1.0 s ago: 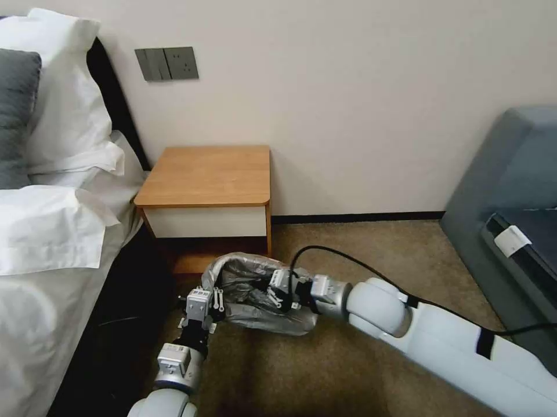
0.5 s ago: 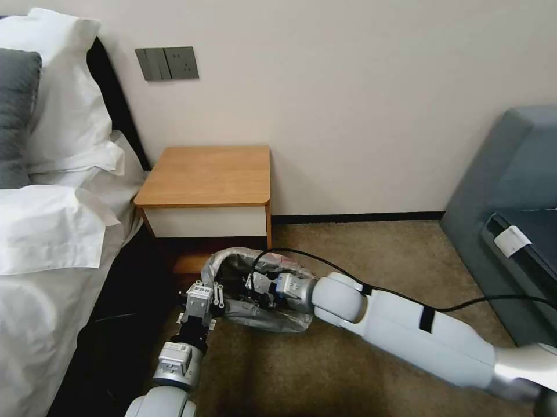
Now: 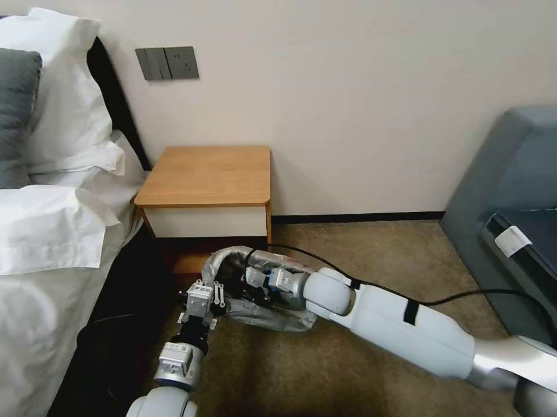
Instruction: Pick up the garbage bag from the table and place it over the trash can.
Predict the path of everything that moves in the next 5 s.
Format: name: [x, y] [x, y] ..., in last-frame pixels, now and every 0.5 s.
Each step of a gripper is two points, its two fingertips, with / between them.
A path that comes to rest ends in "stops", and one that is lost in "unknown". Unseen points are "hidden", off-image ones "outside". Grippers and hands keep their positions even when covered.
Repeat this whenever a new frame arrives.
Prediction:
gray plastic garbage bag: [259, 288] [259, 288] [264, 303] [268, 317] [267, 320] [263, 316] stops
light green trash can: [260, 292] [260, 291] [265, 308] [269, 324] stops
robot's left gripper: [218, 260]/[221, 261] [213, 271]/[216, 271] [221, 294]/[224, 294] [225, 307]/[228, 306] [218, 306]/[237, 302] [202, 301]/[238, 294] [203, 300]/[239, 294] [206, 295]/[241, 293] [211, 295]/[246, 296] [194, 298]/[229, 295] [191, 289]/[228, 285]
robot's right gripper: [234, 283]/[234, 283] [266, 276]/[265, 277] [317, 231]/[308, 237] [344, 229]/[315, 242] [339, 238]/[304, 257] [337, 245]/[301, 261] [323, 257]/[287, 272] [313, 257]/[279, 275] [283, 237]/[258, 270] [248, 230]/[229, 266] [239, 232]/[222, 270]

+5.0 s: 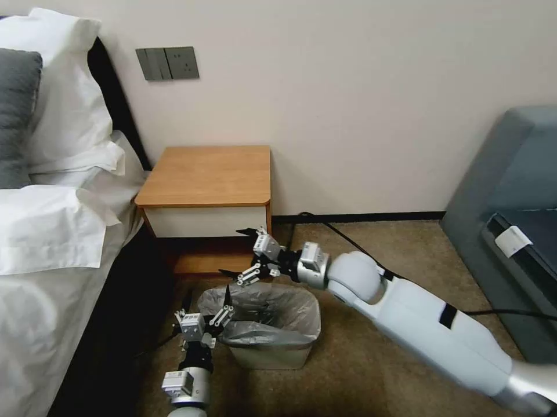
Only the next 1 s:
robot's left gripper: [191, 289]/[228, 285] [189, 268]/[224, 266] [190, 269]/[226, 270]
robot's right gripper: [239, 232]/[222, 270] [291, 244]/[258, 267] [337, 260]/[297, 267]

